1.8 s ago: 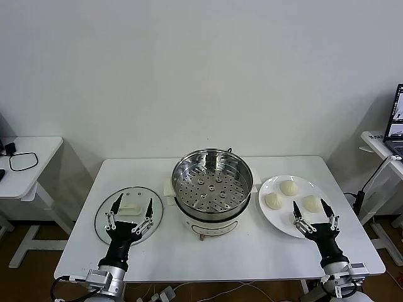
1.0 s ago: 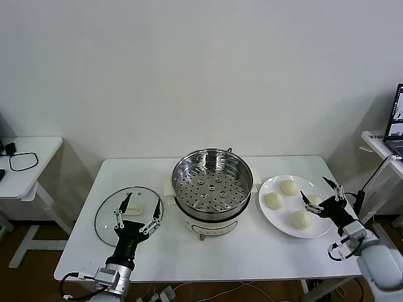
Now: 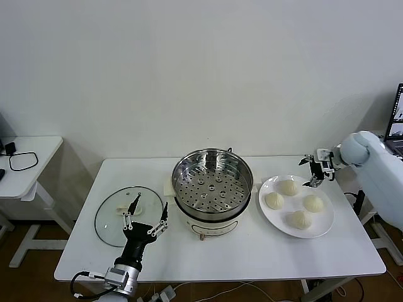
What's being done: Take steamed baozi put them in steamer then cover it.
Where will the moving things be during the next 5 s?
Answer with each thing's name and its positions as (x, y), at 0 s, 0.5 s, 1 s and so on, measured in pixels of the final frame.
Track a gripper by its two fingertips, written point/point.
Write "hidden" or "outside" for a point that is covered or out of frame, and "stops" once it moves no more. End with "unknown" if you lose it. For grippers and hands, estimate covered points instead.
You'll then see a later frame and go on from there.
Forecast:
white baozi: (289, 187) (289, 187) (289, 187) (288, 187) (288, 187) (292, 181) (270, 164) (248, 153) (223, 161) (212, 165) (207, 170)
robot's left gripper: (138, 195)/(166, 202) (137, 196)/(165, 203) (139, 197)/(168, 204) (139, 198)/(167, 205) (138, 197)/(167, 204) (138, 197)/(167, 204) (134, 196)/(163, 203) (126, 196)/(156, 202) (120, 197)/(149, 204) (118, 198)/(147, 204) (115, 198)/(145, 204)
robot's right gripper: (301, 167)/(305, 187) (296, 175)/(301, 194) (293, 177)/(297, 195) (291, 178)/(295, 196) (289, 178)/(293, 194) (293, 163)/(298, 179) (267, 144)/(283, 158) (229, 153)/(249, 160) (209, 161)/(228, 164) (201, 165)/(220, 168) (200, 167)/(221, 171)

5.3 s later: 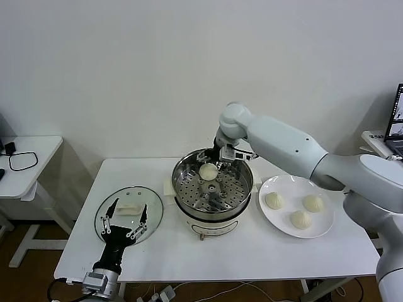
white baozi: (274, 201) (274, 201) (274, 201) (274, 201) (274, 201) (273, 201) (273, 200) (279, 193) (274, 183) (244, 181) (214, 180)
robot's left gripper: (116, 198)/(146, 204) (120, 197)/(150, 204) (123, 197)/(153, 204) (124, 197)/(154, 204) (124, 197)/(154, 204) (124, 198)/(154, 205) (124, 198)/(154, 205) (127, 198)/(156, 204) (128, 195)/(158, 203) (126, 194)/(156, 201) (120, 194)/(150, 201)
robot's right gripper: (204, 161)/(226, 167) (257, 151)/(275, 169) (284, 176)/(294, 197) (282, 184)/(288, 204) (278, 188)/(282, 207) (275, 190)/(279, 209) (275, 193)/(278, 208) (282, 184)/(286, 200) (278, 166)/(283, 186) (238, 168)/(244, 188) (204, 168)/(209, 186)

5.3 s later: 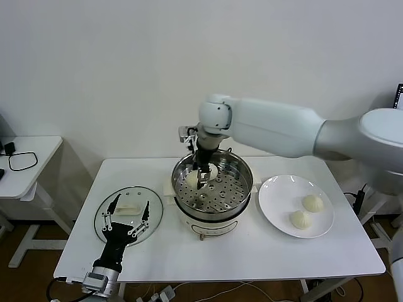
white baozi: (196, 179) (194, 184) (192, 188) stops
white baozi: (301, 220) (301, 220) (301, 220) (301, 220) (301, 220) (301, 220) (301, 220) (301, 220) (300, 218) (303, 203) (285, 155)
robot's left gripper: (118, 194)/(148, 201) (117, 195)/(147, 202) (117, 195)/(147, 202) (125, 196)/(155, 204) stops
robot's right gripper: (196, 173)/(200, 190) (192, 177)/(196, 196) (208, 163)/(213, 184) (278, 171)/(287, 193) (303, 194)/(312, 216) (304, 204)/(312, 225) (302, 207)/(309, 228) (300, 209)/(307, 230) (300, 210)/(305, 227) (301, 191)/(307, 208) (275, 144)/(288, 160)

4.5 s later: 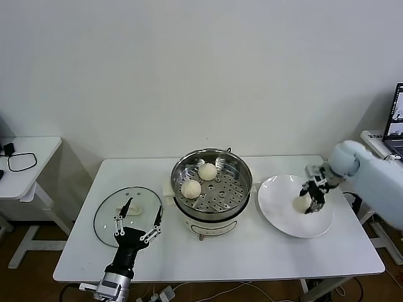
white baozi: (303, 203) (285, 155) (241, 153) (228, 174) (216, 196) (212, 202) stops
robot's left gripper: (130, 198)/(160, 206) (128, 197)/(158, 205) (126, 197)/(156, 205) (127, 198)/(156, 206) (125, 199)/(154, 207) (123, 199)/(151, 206) (124, 200)/(153, 207) (126, 199)/(155, 207) (130, 199)/(159, 207) stops
robot's right gripper: (301, 191)/(307, 208) (275, 144)/(288, 160) (229, 152)/(249, 160) (213, 183)/(233, 186) (205, 198)/(225, 199) (203, 201)/(223, 202) (209, 186)/(234, 192) (261, 164)/(281, 182) (296, 177)/(306, 197) (312, 188)/(319, 208) (315, 191)/(320, 210)

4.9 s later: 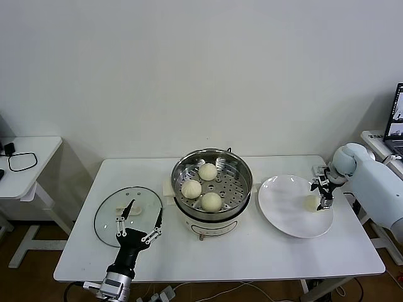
white baozi: (312, 203) (312, 203) (313, 202) (314, 202) (310, 189) (297, 173) (258, 175) (238, 176) (232, 179) (231, 184) (231, 185)
robot's right gripper: (315, 190)/(321, 210) (314, 192)/(319, 212) (314, 195)/(319, 213) (315, 195)/(319, 212) (319, 183)/(324, 201) (294, 163)/(298, 182) (254, 169)/(260, 189) (237, 166)/(242, 184) (233, 172)/(237, 189) (230, 166)/(234, 187) (239, 146)/(239, 168)

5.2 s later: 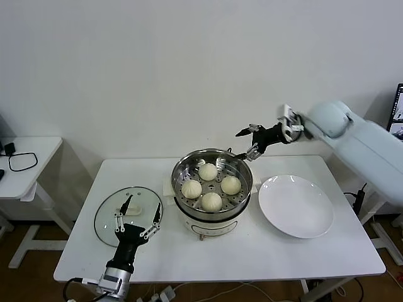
glass lid with cream handle: (128, 216) (128, 216) (128, 216) (128, 216) (128, 216) (128, 216) (128, 216) (128, 216) (126, 214) (123, 212) (113, 201)
robot's left gripper: (130, 195)/(159, 203) (131, 190)/(160, 198) (128, 190)/(157, 197) (122, 197)/(147, 208) (114, 211)/(128, 223) (116, 204)/(125, 217) (123, 197)/(129, 210) (126, 190)/(131, 203) (130, 192)/(133, 201) (129, 196)/(130, 197) (112, 179)/(113, 181)
robot's right gripper: (239, 134)/(234, 156) (268, 120)/(247, 135) (291, 162)/(264, 167) (303, 188)/(275, 189) (305, 198)/(277, 196) (303, 202)/(275, 200) (303, 204)/(276, 203) (303, 205)/(275, 204) (301, 207)/(274, 206) (299, 207)/(272, 206) (299, 204)/(272, 204)

